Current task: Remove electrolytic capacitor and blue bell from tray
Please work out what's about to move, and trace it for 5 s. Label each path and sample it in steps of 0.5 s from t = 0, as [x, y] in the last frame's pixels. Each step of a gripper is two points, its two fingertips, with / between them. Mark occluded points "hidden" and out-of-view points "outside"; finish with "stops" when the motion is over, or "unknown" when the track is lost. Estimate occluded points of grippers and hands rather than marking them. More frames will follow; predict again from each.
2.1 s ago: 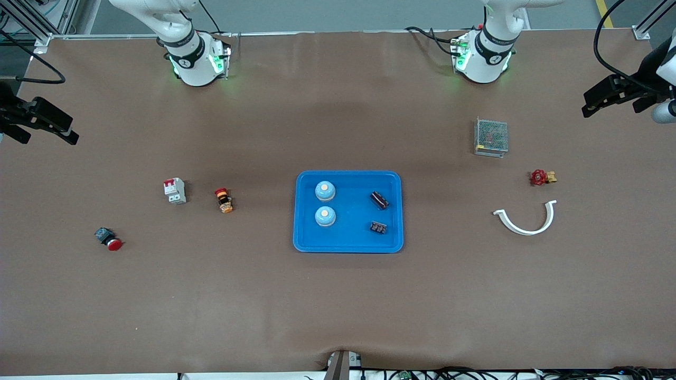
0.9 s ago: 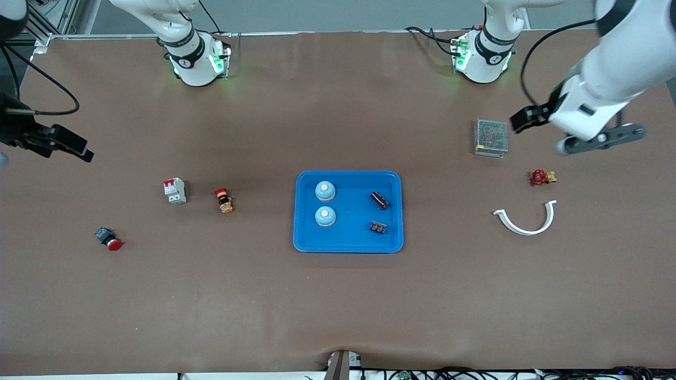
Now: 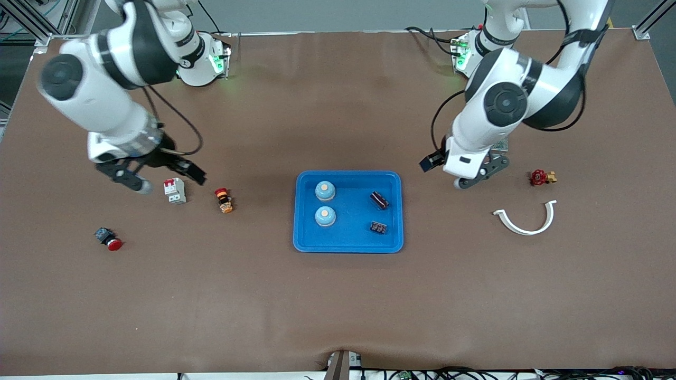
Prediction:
dark brown electrolytic capacitor: [379, 199] [379, 199] [379, 199] [379, 199] [379, 200] [379, 201] [380, 203] [399, 204] [429, 207] [460, 210] [492, 212]
robot's left gripper: [429, 166]/[456, 152] [403, 178]/[425, 159] [389, 189]/[405, 167] [376, 200]/[387, 179] [375, 203]/[382, 188] [375, 203]/[381, 191] [375, 205]/[379, 197] [395, 207]/[400, 199] [428, 209]/[433, 200] [456, 210]/[461, 201] [487, 210]/[493, 202]
robot's right gripper: [174, 168]/[201, 182] [247, 173]/[271, 189] [295, 181]/[315, 199] [306, 186]/[325, 204] [310, 183]/[330, 200] [312, 183]/[332, 199] [319, 181]/[335, 193] [321, 184]/[334, 194] [317, 188]/[330, 198] [314, 186]/[331, 200] [312, 186]/[331, 202]

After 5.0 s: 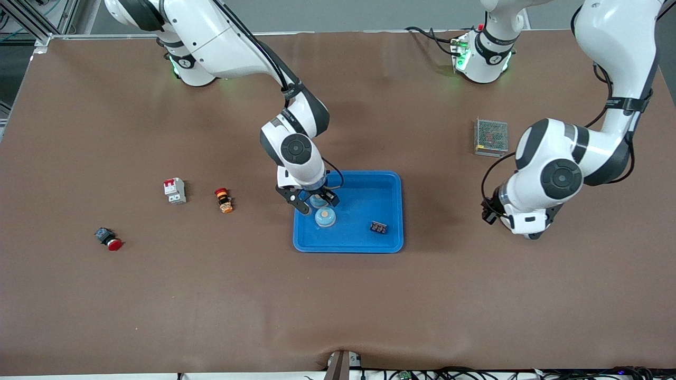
blue bell: [318, 199] [318, 199] [318, 200] [317, 202] [284, 203] [230, 205] [193, 209] [173, 205] [158, 198] [148, 189] [141, 182]
dark brown electrolytic capacitor: [491, 212] [518, 210] [540, 204] [531, 206] [523, 212] [519, 214] [518, 213] hidden hidden hidden [518, 212]
robot's left gripper: [486, 210]/[492, 202] [511, 208]/[517, 201] [534, 203]/[540, 196] [524, 204]/[531, 198] [516, 211]/[523, 206] [516, 218]/[530, 207] [521, 228]/[541, 211] [489, 233]/[508, 213] [437, 237]/[451, 212] [393, 242]/[404, 215] [375, 240]/[384, 215]
robot's right gripper: [312, 186]/[331, 202] [313, 191]/[326, 202] [313, 192]/[326, 203] [311, 192]/[325, 204] [277, 193]/[295, 201] [218, 199]/[239, 202] [175, 204]/[197, 205] [164, 203]/[185, 202] [140, 196]/[160, 194] [119, 193]/[139, 190] [132, 182]/[150, 178]

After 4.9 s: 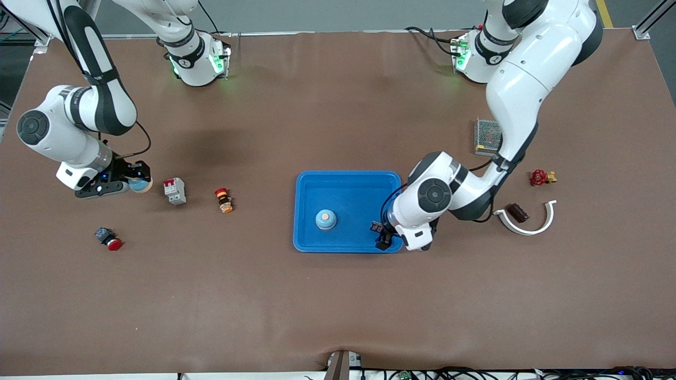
small black electrolytic capacitor: [378, 227] [379, 228] [379, 229] [380, 229] [398, 228] [434, 222] [461, 215] [488, 209] [502, 200] [509, 192] [514, 189]
robot's left gripper: [378, 241]/[387, 215] [373, 236]/[380, 216] [373, 233]/[378, 220] [373, 235]/[376, 226] [392, 232]/[395, 222] [436, 221]/[441, 211] [468, 215]/[474, 206] [491, 204]/[498, 197] [500, 195]/[508, 188] [508, 186]/[517, 180] [516, 183]/[526, 178]
robot's right gripper: [129, 183]/[147, 179] [141, 180]/[158, 176] [134, 177]/[151, 173] [135, 178]/[152, 174] [134, 178]/[158, 173] [135, 176]/[159, 171] [133, 176]/[158, 171] [141, 183]/[168, 181] [169, 189]/[198, 193] [204, 189]/[232, 198] [264, 192]/[288, 206]

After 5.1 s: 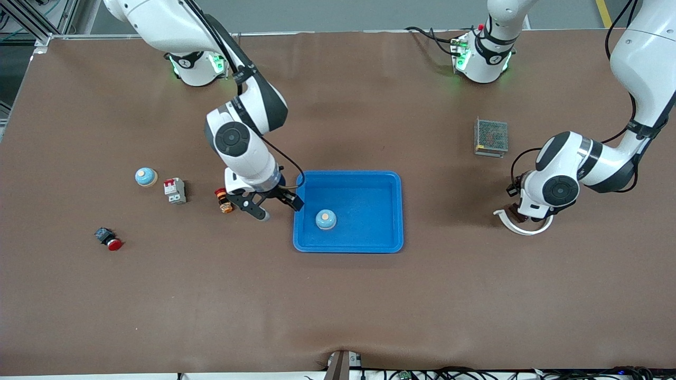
blue bell: [325, 220] [325, 220] [325, 220] [325, 220] [325, 220] [325, 221] [323, 222] [313, 227] [294, 229] [259, 226] [209, 228]
robot's left gripper: [518, 183]/[527, 178] [516, 186]/[525, 181] [512, 189]/[529, 179] [509, 197]/[533, 182] [513, 215]/[537, 198] [525, 225]/[552, 206] [553, 228]/[586, 213] [555, 231]/[591, 219] [527, 235]/[565, 226] [512, 228]/[549, 215] [529, 207]/[567, 194]
robot's right gripper: [273, 193]/[296, 207] [299, 201]/[321, 217] [301, 211]/[322, 227] [308, 210]/[329, 226] [313, 210]/[333, 226] [314, 213]/[331, 226] [316, 215]/[329, 226] [303, 219]/[317, 231] [285, 222]/[300, 233] [249, 225]/[268, 233] [198, 231]/[219, 235]

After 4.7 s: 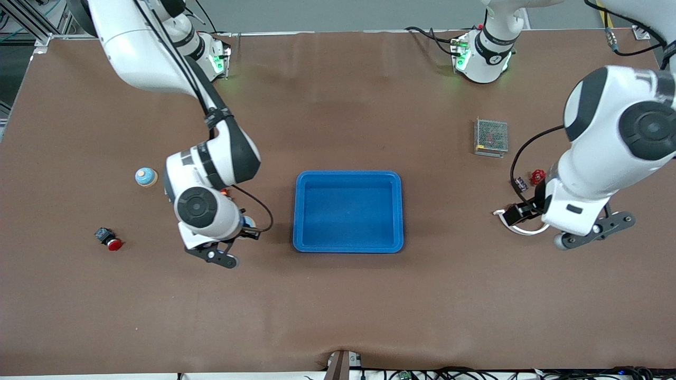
blue bell: [245, 225] [186, 230] [143, 236] [132, 232] [134, 221] [137, 214] [140, 209] [144, 208] [147, 206] stops
robot's left gripper: [512, 222]/[549, 207] [537, 189]/[577, 177] [546, 139]/[590, 135] [560, 119]/[604, 119] [556, 118]/[600, 119] [557, 125]/[600, 126] [561, 141]/[604, 142] [566, 153]/[609, 152] [570, 153]/[614, 152] [580, 150]/[625, 149] [580, 149]/[625, 148]
robot's right gripper: [232, 226]/[251, 233] [174, 235]/[195, 237] [126, 242]/[147, 240] [120, 239]/[140, 236] [125, 223]/[143, 220] [132, 217]/[150, 215] [128, 213]/[145, 211] [135, 208]/[151, 207] [137, 208]/[154, 207] stops

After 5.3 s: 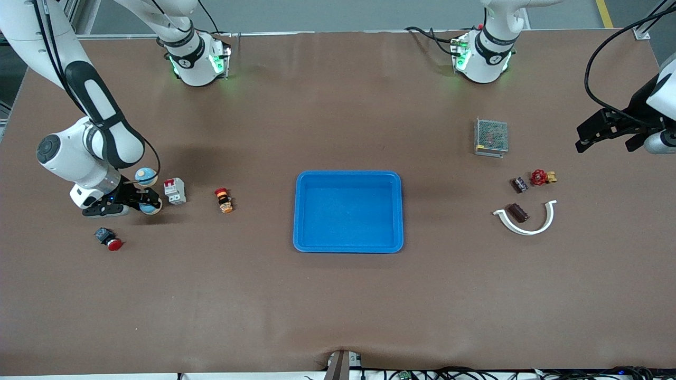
robot's left gripper: [579, 149]/[625, 148] [578, 148]/[623, 147] [580, 146]/[625, 144] [583, 139]/[628, 137] [586, 126]/[631, 123] [589, 123]/[635, 120] [590, 115]/[637, 113] stops
robot's right gripper: [140, 208]/[157, 206] [135, 207]/[159, 204] [135, 217]/[159, 213] [131, 233]/[158, 229] [106, 239]/[138, 237] [91, 248]/[125, 245] [68, 236]/[104, 233] [26, 191]/[69, 188] outside/[37, 133] outside/[46, 103] [19, 93]/[67, 91]

